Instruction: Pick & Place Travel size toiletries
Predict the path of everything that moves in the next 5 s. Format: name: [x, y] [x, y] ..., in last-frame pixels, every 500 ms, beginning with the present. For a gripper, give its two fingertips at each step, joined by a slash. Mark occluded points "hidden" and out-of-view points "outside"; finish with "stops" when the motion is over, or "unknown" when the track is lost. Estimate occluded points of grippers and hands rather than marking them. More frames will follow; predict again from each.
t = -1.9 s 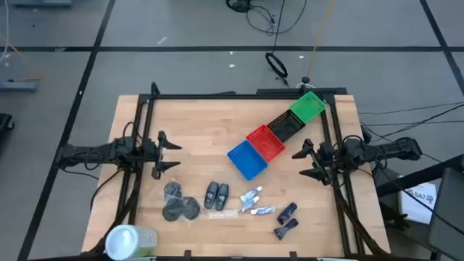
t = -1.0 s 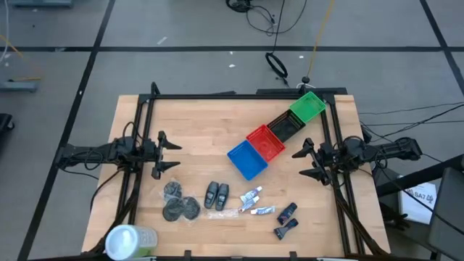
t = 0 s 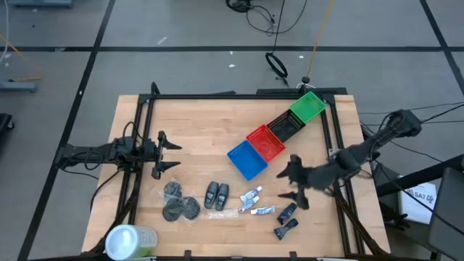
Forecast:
dark navy tube: [287, 213] hidden hidden hidden [280, 208] [278, 199] [277, 179] [278, 151] [282, 136] [294, 122] [304, 111]
robot's right gripper: [278, 196]/[277, 179] [286, 216]/[285, 199] [289, 216]/[287, 200] [285, 207]/[284, 196] [285, 204]/[284, 199] [282, 201]/[281, 195] [275, 179]/[276, 173] [275, 152]/[278, 147] [281, 134]/[285, 131] [291, 124]/[294, 122] [302, 111]/[306, 110]

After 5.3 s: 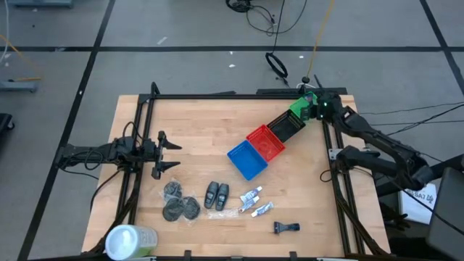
robot's right gripper: [307, 105]/[311, 105] [303, 106]/[307, 106] [301, 106]/[307, 105] [293, 109]/[299, 108] [278, 113]/[281, 110] [267, 135]/[267, 130] [267, 162]/[265, 156] [276, 190]/[272, 184] [291, 221]/[285, 214] [276, 225]/[271, 215] [281, 241]/[279, 227]

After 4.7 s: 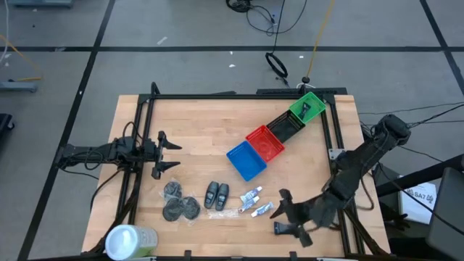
dark navy tube: [286, 227] [286, 227] [286, 227] [286, 226] [287, 223] [285, 220] [283, 214] [282, 207] [275, 201] [277, 179] [288, 154]
robot's right gripper: [276, 234]/[270, 219] [289, 241]/[287, 229] [285, 234]/[284, 222] [287, 231]/[286, 221] [293, 213]/[293, 206] [289, 211]/[289, 206] [285, 214]/[285, 211] [279, 211]/[279, 208] [267, 204]/[266, 202] [268, 179]/[268, 177] [279, 151]/[280, 149]

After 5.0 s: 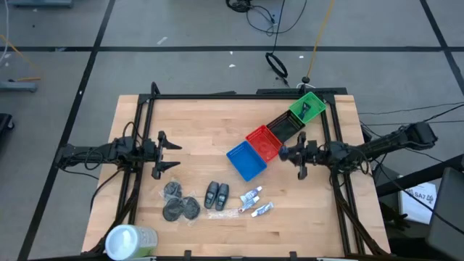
dark navy tube: [288, 154] [294, 129] [299, 121] [305, 112] [309, 105] [308, 107] [308, 108] [308, 108] hidden [308, 108] [308, 108]
robot's right gripper: [279, 151]/[280, 149] [287, 125]/[288, 124] [298, 110]/[300, 109] [311, 96]/[313, 95] [307, 99]/[308, 98] [307, 100]/[309, 99] [306, 101]/[308, 101] [304, 103]/[309, 102] [292, 99]/[298, 98] [269, 121]/[270, 116] [267, 169]/[264, 162]

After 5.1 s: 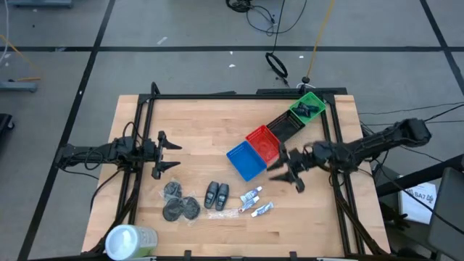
blue and white toothpaste tube: [262, 210] [262, 210] [262, 210] [262, 210] [262, 210] [262, 210] [263, 208] [268, 197] [273, 185] [275, 173] [275, 161]
robot's right gripper: [269, 178]/[266, 170] [267, 215]/[263, 203] [260, 220]/[258, 209] [264, 215]/[262, 206] [265, 210]/[264, 203] [265, 208]/[264, 203] [265, 207]/[264, 203] [267, 204]/[267, 201] [272, 189]/[272, 187] [275, 174]/[276, 171] [275, 162]/[276, 160]

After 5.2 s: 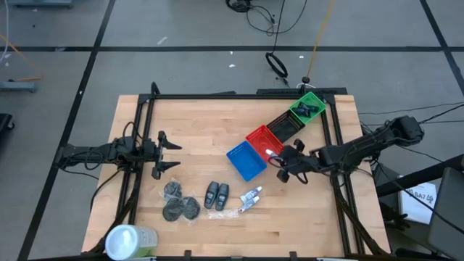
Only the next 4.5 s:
blue and white toothpaste tube: [276, 157] [277, 146] [279, 136] [284, 127] [286, 125] hidden hidden hidden hidden [287, 128]
robot's right gripper: [274, 158]/[276, 156] [273, 149]/[275, 147] [277, 137]/[278, 135] [283, 127]/[285, 126] [287, 125]/[289, 123] [286, 125]/[289, 122] [276, 129]/[279, 125] [259, 144]/[260, 139] [256, 174]/[255, 164] [247, 207]/[244, 195]

